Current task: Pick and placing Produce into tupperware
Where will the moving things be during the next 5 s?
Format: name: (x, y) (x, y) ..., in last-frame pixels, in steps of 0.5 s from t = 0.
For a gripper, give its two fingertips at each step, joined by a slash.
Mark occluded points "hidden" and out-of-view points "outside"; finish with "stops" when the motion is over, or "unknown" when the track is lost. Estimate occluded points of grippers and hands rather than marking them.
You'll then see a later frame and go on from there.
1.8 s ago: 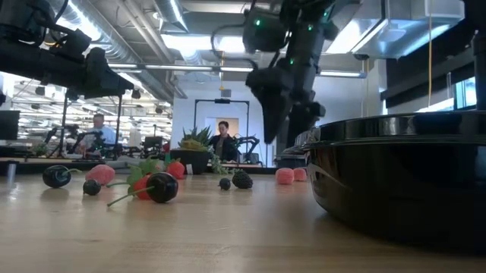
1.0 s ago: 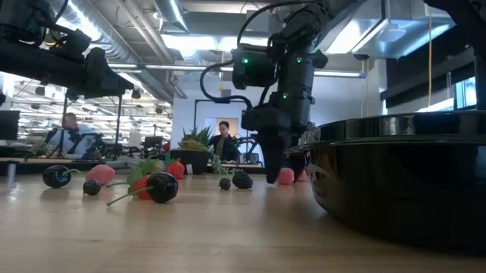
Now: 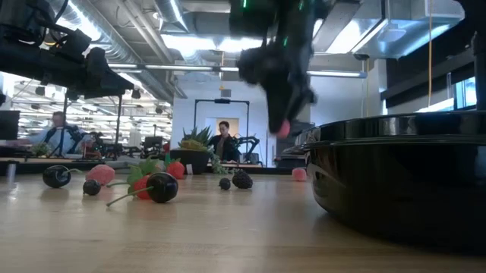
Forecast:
robot's right gripper: (274, 132)/(278, 135) (321, 70)/(324, 79) (363, 126)/(364, 132) (387, 152)/(385, 159) (334, 103)/(338, 121) (269, 106)/(282, 115) (280, 146)/(295, 148) (283, 166)/(305, 168) (277, 167)/(299, 169) (283, 180)/(305, 179) (294, 181)/(304, 180)

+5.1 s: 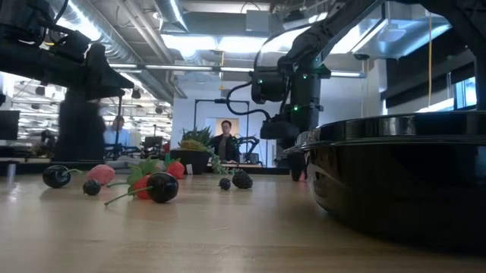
pink raspberry: (299, 174) (335, 147) (371, 120) hidden hidden hidden hidden hidden hidden hidden hidden
bumpy blackberry: (242, 180) (242, 180) (242, 180) (242, 180) (242, 180) (242, 180) (242, 180) (242, 180) (242, 180) (256, 178) hidden
robot's right gripper: (296, 180)/(302, 180) (300, 162)/(303, 162) (370, 105)/(372, 110) (409, 120)/(408, 129) (344, 77)/(351, 105) (238, 99)/(247, 108) (234, 157)/(241, 156) (236, 178)/(244, 177) (234, 190)/(240, 188) (240, 188)/(244, 187) (292, 119)/(295, 124)

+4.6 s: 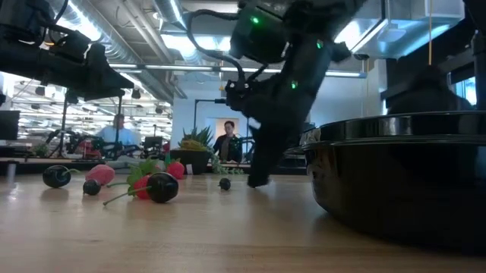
robot's right gripper: (250, 184)/(252, 183) (310, 97)/(312, 104) outside/(483, 73) outside outside outside (364, 63)/(368, 91) (253, 105)/(259, 116) (224, 164)/(229, 164) (226, 194)/(228, 191) (226, 193)/(227, 192)

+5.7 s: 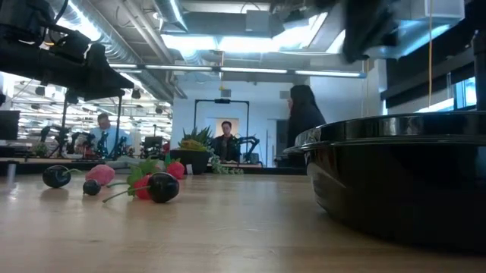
robot's left gripper: (125, 93)/(133, 87) (125, 93)/(133, 87) (125, 92)/(133, 87) (126, 92)/(134, 85) (127, 94)/(136, 80) (147, 71)/(146, 51) (171, 86)/(168, 81) (187, 120)/(173, 122) (184, 158)/(160, 161) (181, 171)/(158, 175) (185, 171)/(170, 175)
robot's right gripper: (344, 56)/(345, 61) outside outside (469, 20)/(474, 61) (347, 17)/(358, 25) (337, 39)/(349, 49) (332, 63)/(341, 75) (338, 63)/(346, 74) (338, 63)/(346, 74) (338, 63)/(346, 74) (341, 66)/(348, 77)

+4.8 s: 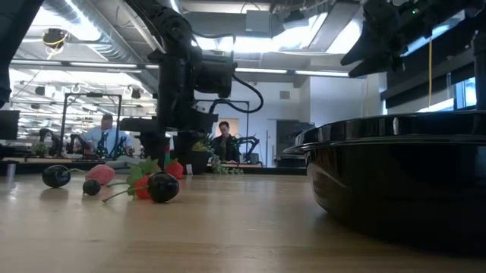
red strawberry with leaves: (175, 170) (174, 170) (173, 170) (170, 170) (168, 171) (166, 170) (164, 169) (159, 169) (219, 105) (301, 25) (317, 6)
robot's left gripper: (180, 171)/(162, 175) (184, 172)/(171, 175) (177, 173)/(168, 175) (173, 176)/(164, 178) (171, 177)/(162, 179) (172, 177)/(160, 180) (168, 177)/(157, 180) (165, 177)/(158, 179) (210, 140)/(207, 135) (319, 26)/(318, 12) outside
robot's right gripper: (340, 65)/(347, 76) (341, 65)/(348, 77) (341, 65)/(348, 77) (341, 65)/(348, 77) (342, 66)/(349, 79) stops

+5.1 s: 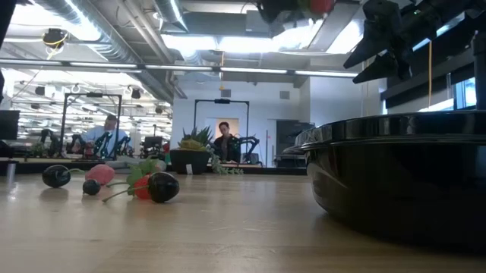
red strawberry with leaves: (318, 4) (338, 101) hidden hidden hidden hidden hidden hidden hidden hidden hidden
dark cherry with stem: (162, 187) (162, 187) (162, 187) (162, 187) (162, 187) (162, 187) (162, 187) (163, 187) (187, 155) (248, 76) hidden
robot's left gripper: (332, 5)/outside (352, 104)/(359, 97) (353, 129)/(360, 120) (316, 95)/(316, 58) (181, 75)/(155, 43) (187, 133)/(165, 124) (167, 192)/(149, 197) (162, 204)/(150, 209) (160, 202)/(152, 206) (229, 103)/(228, 95) outside
robot's right gripper: (343, 68)/(352, 82) (343, 67)/(352, 83) (343, 67)/(352, 83) (343, 67)/(352, 83) (344, 70)/(353, 84) (340, 85)/(350, 98) (339, 91)/(350, 103) (339, 92)/(350, 103) (339, 91)/(350, 103) (337, 87)/(347, 101) (333, 83)/(344, 98)

